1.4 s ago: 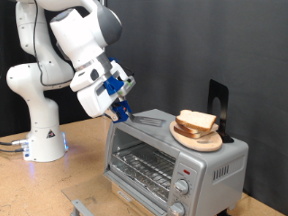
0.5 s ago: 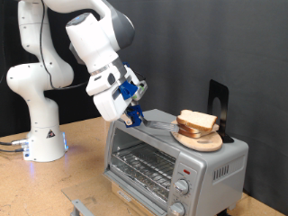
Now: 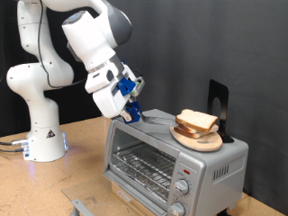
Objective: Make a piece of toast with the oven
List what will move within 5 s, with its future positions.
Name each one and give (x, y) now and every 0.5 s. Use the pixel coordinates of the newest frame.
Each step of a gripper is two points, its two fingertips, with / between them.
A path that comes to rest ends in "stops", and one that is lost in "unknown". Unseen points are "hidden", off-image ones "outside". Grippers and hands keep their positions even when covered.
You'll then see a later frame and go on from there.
spatula with blue grip block: (140, 115) (139, 115) (137, 115) (137, 115) (139, 114) (141, 114) (143, 113) (150, 114) (155, 117) (164, 114) (171, 113)
gripper: (131, 118)/(135, 110) (127, 115)/(132, 107) (125, 118)/(130, 109) (126, 117)/(132, 109) (128, 119)/(133, 111) (131, 117)/(136, 108) (132, 116)/(137, 108) (139, 117)/(144, 109) (146, 121)/(150, 112) (156, 118)/(159, 110) (164, 115)/(166, 108)

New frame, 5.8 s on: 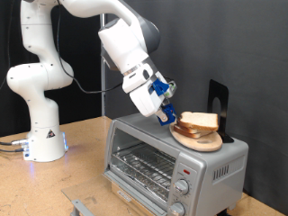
slice of white bread: (199, 121) (182, 116) (165, 111) (147, 108) (128, 108) (115, 107) (103, 126) (99, 146) (103, 159) (111, 169) (131, 170)
spatula with blue grip block: (174, 116) (157, 112) (141, 108) (123, 106) (104, 107) (92, 107) (80, 123) (76, 141) (80, 153) (87, 163) (107, 164)
gripper: (166, 119)/(169, 112) (155, 104)/(158, 97) (141, 109)/(144, 101) (115, 109)/(119, 101) (101, 112)/(104, 103) (80, 110)/(85, 102) (71, 126)/(77, 118) (64, 154)/(71, 143) (64, 169)/(72, 158) (78, 168)/(83, 157) (100, 170)/(101, 160)

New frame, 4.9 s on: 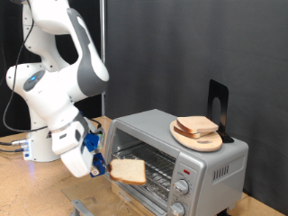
slice of white bread: (128, 171) (136, 166) (132, 166) (127, 165) (125, 162) (131, 163) (139, 164) (146, 163) (154, 162) stops
spatula with blue grip block: (104, 165) (113, 162) (108, 164) (103, 162) (100, 157) (108, 156) (111, 155) (109, 153) (106, 151) (102, 149) (97, 146)
gripper: (96, 171)/(98, 160) (109, 166)/(108, 157) (104, 169)/(102, 161) (92, 171)/(91, 162) (95, 162)/(94, 153) (108, 158)/(108, 149) (104, 160)/(102, 152) (98, 154)/(96, 146) (100, 155)/(99, 146) (99, 154)/(99, 145) (89, 153)/(89, 143)

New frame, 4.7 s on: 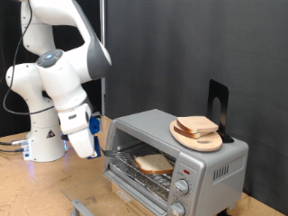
spatula with blue grip block: (99, 148) (95, 145) (92, 132) (88, 119) (100, 107) (128, 102) (149, 97) (154, 103) (157, 108) (157, 110) (157, 111)
gripper: (94, 154)/(94, 144) (88, 151)/(89, 141) (80, 143)/(81, 132) (70, 120)/(72, 110) (94, 113)/(94, 105) (124, 107)/(121, 100) (146, 101)/(142, 95) (159, 105)/(154, 99) (154, 113)/(150, 106) (152, 118)/(148, 110) (153, 122)/(147, 112)

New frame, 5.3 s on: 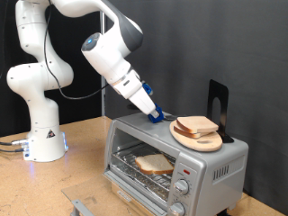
gripper: (156, 115)/(149, 106) (153, 98)/(146, 91) (141, 99)/(134, 90) (114, 100)/(109, 89) (88, 97)/(86, 86) (76, 98)/(71, 79) (71, 98)/(64, 74) (61, 110)/(60, 82) (47, 129)/(50, 100) (39, 154)/(48, 125) (32, 186)/(45, 158)

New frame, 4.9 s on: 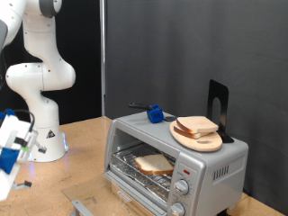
glass oven door with handle: (109, 202) (109, 202) (110, 201) (110, 200) (111, 199) (113, 194) (114, 191) (115, 190) (119, 185) (126, 176) (129, 173)
gripper: (32, 181)/(44, 152) (39, 203)/(52, 174) (66, 204)/(76, 176) (76, 205)/(86, 178) (83, 192)/(89, 165) (82, 176)/(85, 148) (84, 173)/(87, 146) (84, 172)/(86, 144) (84, 166)/(87, 139) (90, 145)/(92, 118) (102, 147)/(105, 120)

